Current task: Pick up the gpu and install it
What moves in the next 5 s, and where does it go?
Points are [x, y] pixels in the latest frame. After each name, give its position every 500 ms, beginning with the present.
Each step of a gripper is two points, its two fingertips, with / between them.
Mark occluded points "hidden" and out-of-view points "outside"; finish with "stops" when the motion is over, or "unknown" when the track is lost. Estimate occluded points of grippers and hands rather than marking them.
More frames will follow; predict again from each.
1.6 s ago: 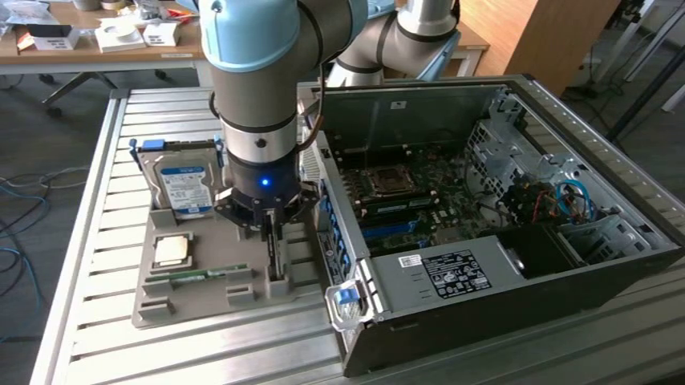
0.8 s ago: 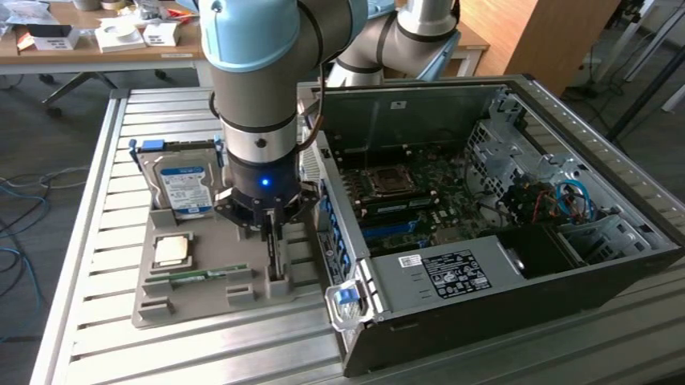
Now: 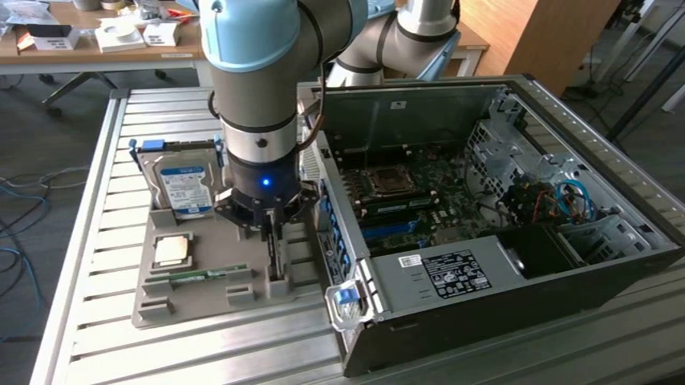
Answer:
graphics card: [272, 237] [271, 232] [271, 226] [270, 220] [270, 213] [269, 202] [269, 190] [268, 178] [267, 165] [267, 151] [270, 146]
gripper: [279, 235]/[268, 236] [279, 233]/[268, 235] [279, 227]/[267, 229] [278, 218]/[267, 220] [278, 208]/[266, 209] [277, 197]/[265, 198] [277, 185]/[263, 186] [276, 172]/[262, 173] [275, 158]/[261, 159] [274, 143]/[259, 144] [273, 131]/[258, 132]

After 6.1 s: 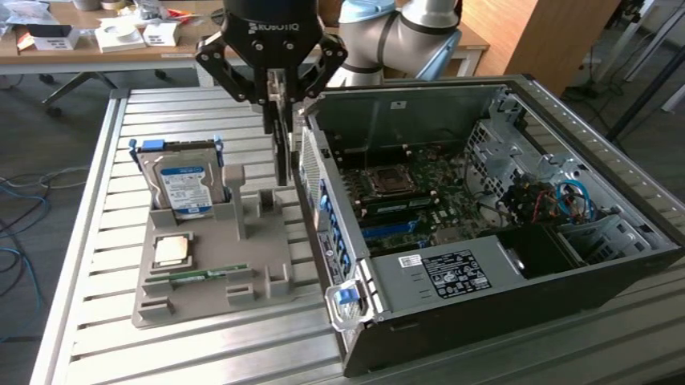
graphics card: [279, 137] [298, 135] [318, 134] [338, 132] [359, 129] [376, 128] [394, 126] [413, 123] [424, 122] [446, 119] [457, 117]
gripper: [287, 129]/[272, 130] [305, 128]/[290, 129] [325, 126]/[310, 127] [344, 124]/[330, 125] [363, 122]/[349, 123] [381, 120]/[368, 121] [399, 118]/[386, 119] [416, 117]/[404, 118] [433, 115]/[421, 116] [461, 112]/[450, 113] [469, 111]/[458, 112]

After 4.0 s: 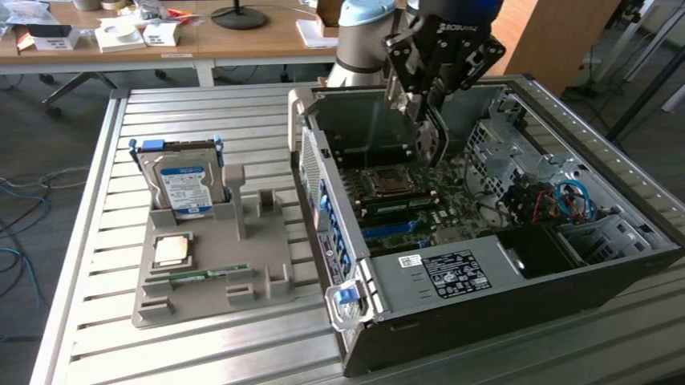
graphics card: [424, 122] [446, 119] [457, 117] stops
gripper: [433, 115]/[421, 116] [461, 112]/[450, 113] [469, 111]/[458, 112] stops

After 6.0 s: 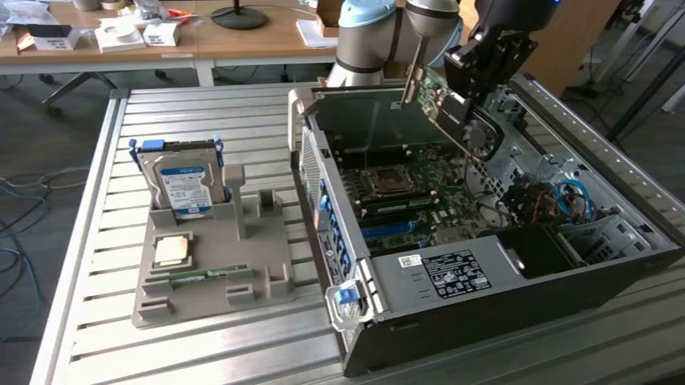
graphics card: [455, 113] [453, 114] [450, 114] [448, 114] [447, 115] [445, 116] [444, 117] [442, 118] stops

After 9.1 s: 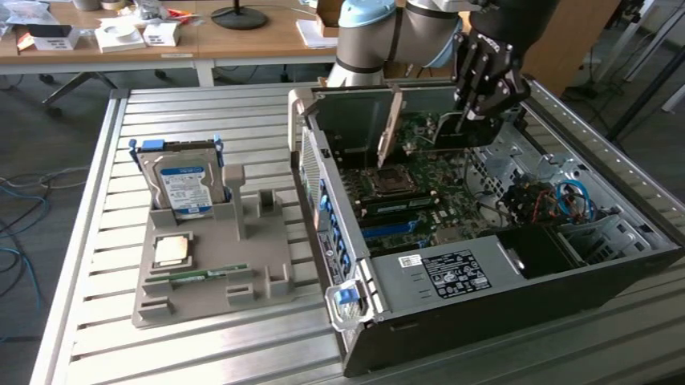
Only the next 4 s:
graphics card: [441, 130] [440, 133] [438, 136] [437, 140] [435, 144] [433, 148] [431, 152] [428, 155] [426, 159]
gripper: [458, 120]/[463, 128] [456, 123]/[461, 131] [456, 123]/[461, 131] [454, 127]/[460, 135] [452, 132]/[457, 140] [450, 137]/[455, 145] [448, 141]/[453, 149] [446, 144]/[451, 152] [444, 148]/[449, 156]

